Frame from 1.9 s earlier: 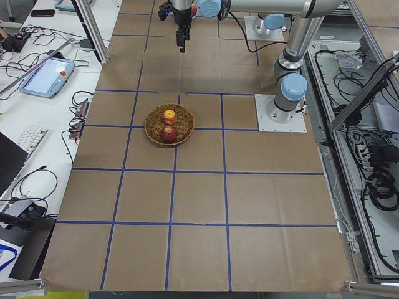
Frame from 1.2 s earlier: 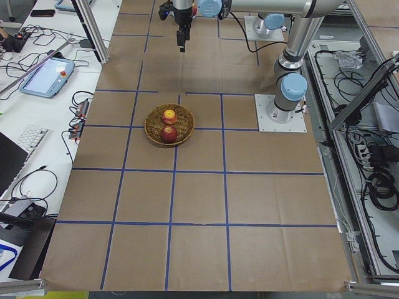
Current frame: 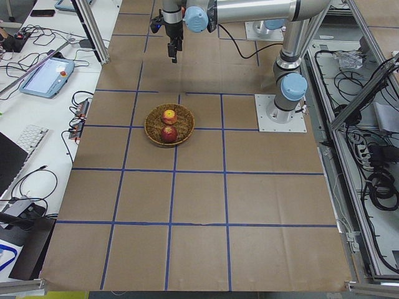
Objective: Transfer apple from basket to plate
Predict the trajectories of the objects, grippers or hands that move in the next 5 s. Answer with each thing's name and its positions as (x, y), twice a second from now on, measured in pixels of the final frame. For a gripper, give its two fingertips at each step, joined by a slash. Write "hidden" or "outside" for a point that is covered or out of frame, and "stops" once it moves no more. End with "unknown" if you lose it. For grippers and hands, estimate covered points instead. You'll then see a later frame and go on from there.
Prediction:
red-yellow apple: (170, 116) (170, 116) (170, 116) (170, 116) (168, 112) (165, 101) (166, 82) (169, 61) (175, 56) (179, 58) (182, 59)
robot's left gripper: (175, 62)/(180, 51) (161, 91)/(169, 79) (163, 114)/(171, 101) (166, 121)/(174, 109) (168, 121)/(172, 113) (164, 110)/(168, 103) (163, 82)/(166, 75) (169, 64)/(171, 58) (176, 60)/(177, 54) (182, 61)/(183, 56) (182, 62)/(184, 56)

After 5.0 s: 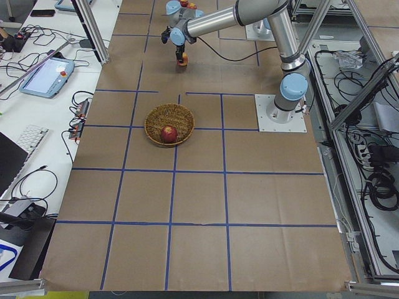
robot's left gripper: (182, 62)/(184, 57) (179, 58)/(181, 48) (182, 50)/(186, 38) (191, 42)/(195, 30) (192, 46)/(197, 34) stops
robot's right gripper: outside outside outside outside (185, 9)/(186, 0) (179, 34)/(181, 24) (179, 49)/(181, 39) (181, 58)/(182, 49) (182, 62)/(183, 53) (181, 61)/(182, 56) (178, 46)/(179, 41)

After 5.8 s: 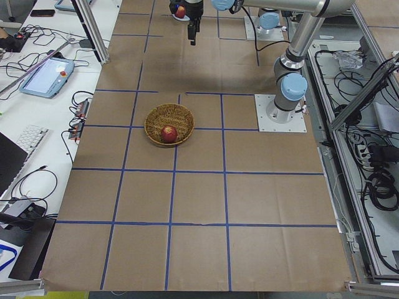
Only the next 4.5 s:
robot's right gripper: outside outside outside outside (185, 0)/outside outside outside outside outside outside

